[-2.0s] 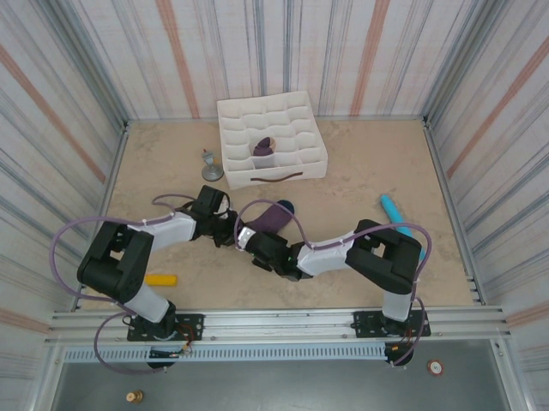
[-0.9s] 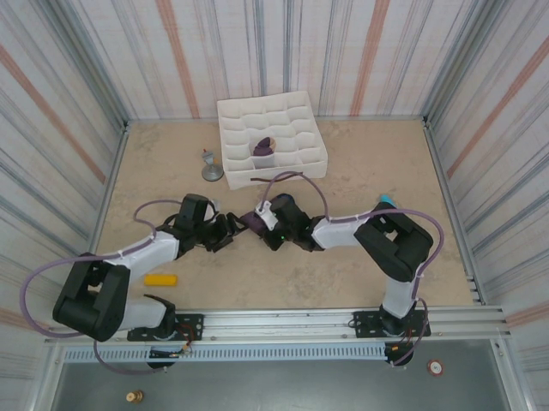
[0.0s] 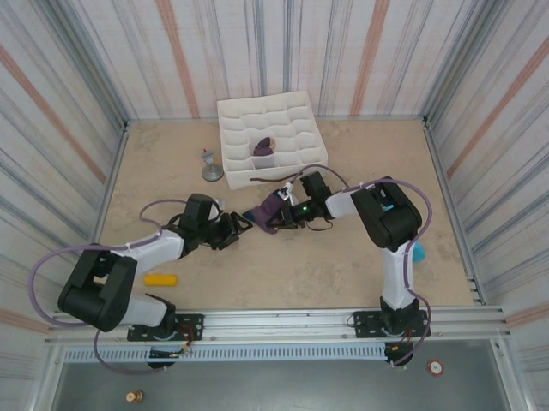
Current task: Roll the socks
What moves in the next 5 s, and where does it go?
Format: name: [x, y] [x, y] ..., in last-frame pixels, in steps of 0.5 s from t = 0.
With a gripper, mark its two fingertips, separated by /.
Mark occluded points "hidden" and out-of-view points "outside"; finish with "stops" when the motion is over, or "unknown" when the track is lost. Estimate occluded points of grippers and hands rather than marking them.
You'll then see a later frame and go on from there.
purple sock with teal toe: [268, 212] [270, 211] [271, 211] [272, 213] [269, 224] [268, 226] [267, 227] [266, 226] [263, 223] stops
robot's left gripper: [239, 236]/[252, 226] [249, 230]/[261, 220] [256, 221]/[262, 215] [259, 221]/[261, 219] [254, 232]/[256, 230] [253, 235]/[255, 234] [251, 237]/[254, 235] [248, 236]/[254, 233] [241, 237]/[255, 227] [242, 235]/[253, 223] [234, 235]/[246, 223]
robot's right gripper: [269, 225]/[271, 226] [270, 225]/[272, 226] [270, 225]/[272, 226] [274, 226]/[283, 226] [259, 240]/[274, 227] [256, 257]/[265, 237] [257, 251]/[264, 236] [259, 243]/[261, 238] [255, 239]/[258, 235] stops

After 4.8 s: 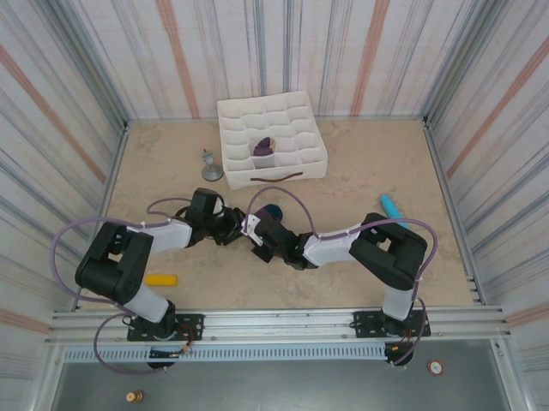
robot's left gripper: [242, 233]/[253, 222] [224, 237]/[238, 225] [224, 236]/[237, 225] [230, 239]/[243, 228] [243, 225]/[255, 216] [253, 218]/[262, 210] [258, 216]/[261, 213] [255, 226]/[258, 223] [251, 234]/[255, 231] [250, 236]/[254, 233] [242, 236]/[255, 226]
robot's right gripper: [254, 238]/[257, 235] [254, 238]/[256, 234] [260, 226]/[262, 224] [263, 223]/[265, 223] [267, 222]/[269, 223] [267, 222]/[269, 222] [269, 222]/[274, 223] [263, 246]/[276, 235] [256, 255]/[266, 234] [255, 245]/[260, 235] [255, 241]/[257, 237]

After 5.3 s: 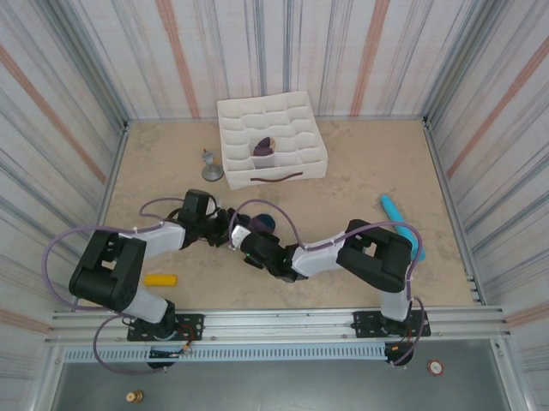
purple sock with teal toe: [257, 229] [259, 222] [258, 216] [261, 215] [263, 214] [267, 212] [265, 216] [264, 220] [263, 223] [259, 223] [256, 223]
robot's left gripper: [235, 235]/[248, 223] [229, 237]/[240, 224] [227, 236]/[238, 223] [233, 239]/[244, 227] [245, 224]/[256, 215] [258, 217]/[264, 212] [264, 215]/[265, 214] [257, 221]/[259, 220] [256, 229]/[258, 228] [254, 231]/[256, 230] [248, 231]/[258, 224]
robot's right gripper: [251, 240]/[253, 236] [253, 235]/[256, 231] [258, 225]/[261, 222] [261, 222]/[263, 221] [262, 221]/[265, 221] [269, 217]/[272, 218] [273, 218]/[281, 218] [271, 229]/[288, 219] [260, 253]/[270, 233] [261, 244]/[268, 231] [263, 238]/[266, 233]

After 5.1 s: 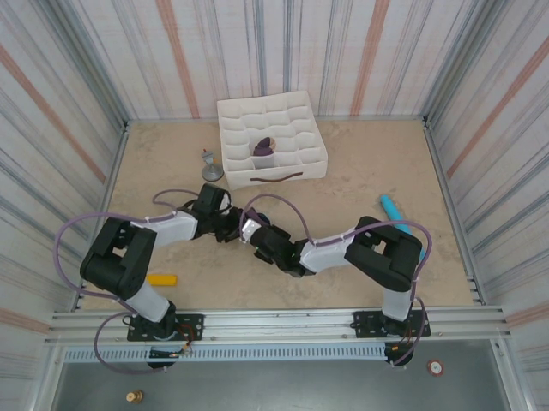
purple sock with teal toe: [256, 223] [253, 219] [254, 217] [255, 215] [259, 214] [263, 213] [260, 197] [255, 180] [259, 177] [264, 168] [266, 167]
robot's left gripper: [245, 233]/[255, 225] [241, 232]/[251, 222] [246, 224]/[255, 214] [249, 218]/[256, 210] [257, 213]/[259, 211] [263, 211]/[266, 210] [260, 192]/[263, 192] [252, 176]/[256, 177] [256, 174]/[260, 175] [262, 165]/[266, 166] [264, 164]/[268, 166]
robot's right gripper: [262, 236]/[265, 231] [257, 231]/[260, 227] [257, 227]/[260, 224] [258, 226]/[261, 223] [262, 225]/[265, 222] [273, 228]/[285, 224] [285, 212]/[301, 211] [319, 165]/[334, 172] [330, 159]/[338, 162] [330, 169]/[341, 173] [327, 149]/[341, 153]

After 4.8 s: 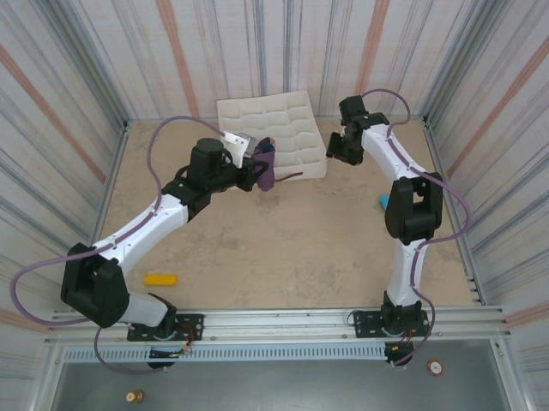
purple sock with teal toe: [265, 168] [267, 167] [270, 163] [287, 163] [296, 155] [300, 158] [299, 161] [298, 164] [296, 166] stops
white divided organizer box: [272, 140] [272, 140] [274, 141] [279, 153] [278, 160] stops
rolled purple and tan sock: [264, 147] [264, 147] hidden hidden [269, 170] hidden hidden hidden [269, 170] stops
robot's left gripper: [262, 164]/[266, 166] [264, 164]/[268, 166] [268, 160]/[272, 162] [283, 159]/[287, 162] [293, 152]/[297, 154] [300, 155]/[303, 159] [300, 153]/[304, 156] [296, 160]/[299, 163] [292, 163]/[296, 166] stops
robot's right gripper: [328, 155]/[342, 159] [327, 153]/[336, 156] [327, 165]/[327, 165] [331, 179]/[331, 179] [332, 187]/[332, 187] stops

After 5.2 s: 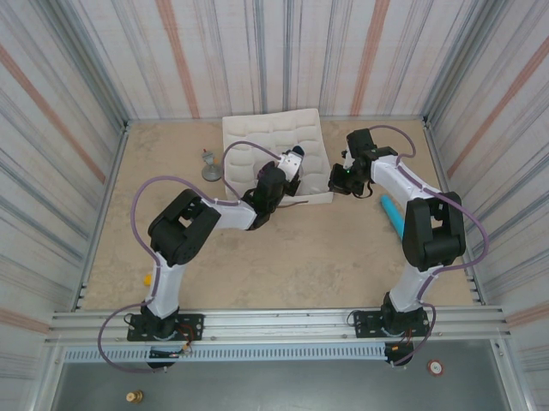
robot's left gripper: [291, 163]/[295, 165] [288, 164]/[296, 168] [285, 163]/[302, 172] [278, 162]/[303, 176] [281, 142]/[306, 156] [240, 145]/[267, 154] [168, 173]/[198, 176] [168, 193]/[196, 195] stops
robot's right gripper: [330, 190]/[331, 190] [331, 190]/[331, 190] [331, 190]/[332, 190] [331, 192]/[332, 192] [333, 191]/[334, 191] [323, 178]/[344, 186] [339, 175]/[368, 181] [357, 197]/[387, 196] [363, 193]/[392, 193] [370, 188]/[398, 192] unknown

